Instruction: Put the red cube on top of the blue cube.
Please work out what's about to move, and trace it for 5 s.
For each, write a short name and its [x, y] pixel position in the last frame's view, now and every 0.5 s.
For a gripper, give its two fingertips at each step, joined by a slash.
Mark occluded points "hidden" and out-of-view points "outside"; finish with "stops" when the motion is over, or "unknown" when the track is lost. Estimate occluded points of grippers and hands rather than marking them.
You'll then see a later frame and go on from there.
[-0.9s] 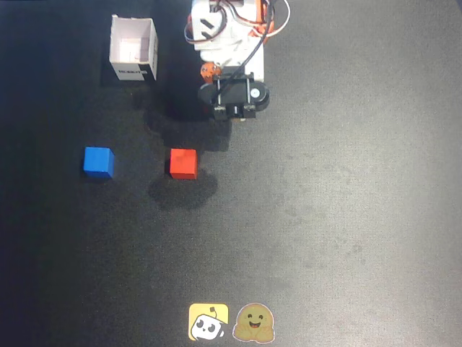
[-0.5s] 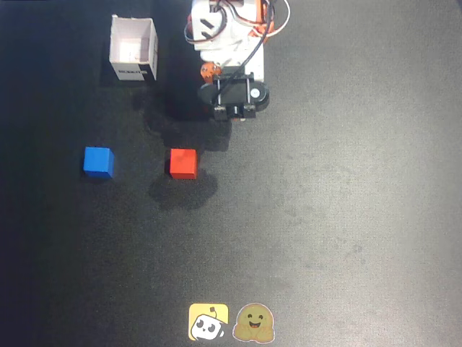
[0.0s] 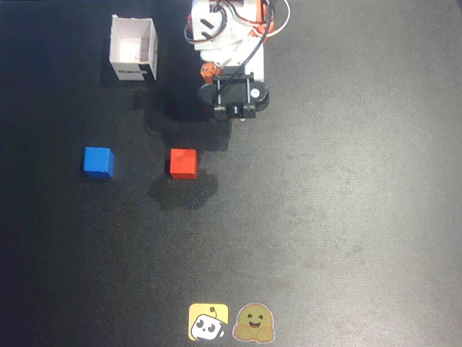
red cube: [183, 164] [183, 164] [183, 164] [183, 164] [183, 164] [183, 164] [183, 164] [183, 164] [184, 164] [182, 164] [174, 154]
gripper: [237, 118]/[237, 118] [237, 113]/[237, 113] [214, 114]/[205, 112] [193, 132]/[166, 122] [189, 157]/[162, 149] [194, 158]/[167, 152] [200, 157]/[168, 152] [204, 155]/[172, 152] [203, 159]/[176, 157] [196, 161]/[178, 159] [189, 152]/[171, 147]

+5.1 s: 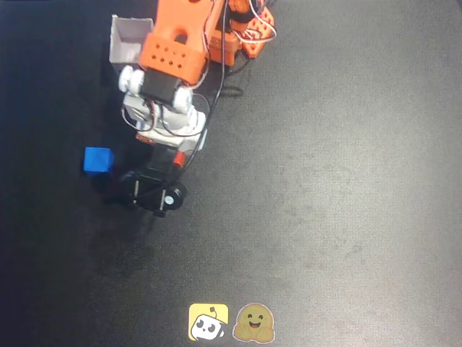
red cube: [172, 152] [134, 148] [96, 145] [93, 148] stops
gripper: [186, 149]/[168, 144] [151, 142]/[134, 134] [114, 147]/[95, 141] [109, 153]/[90, 148] [107, 157]/[89, 151] [106, 154]/[88, 148] [108, 152]/[90, 146] [108, 152]/[85, 144] [108, 148]/[79, 137] [103, 142]/[95, 139] [150, 133]/[150, 133]

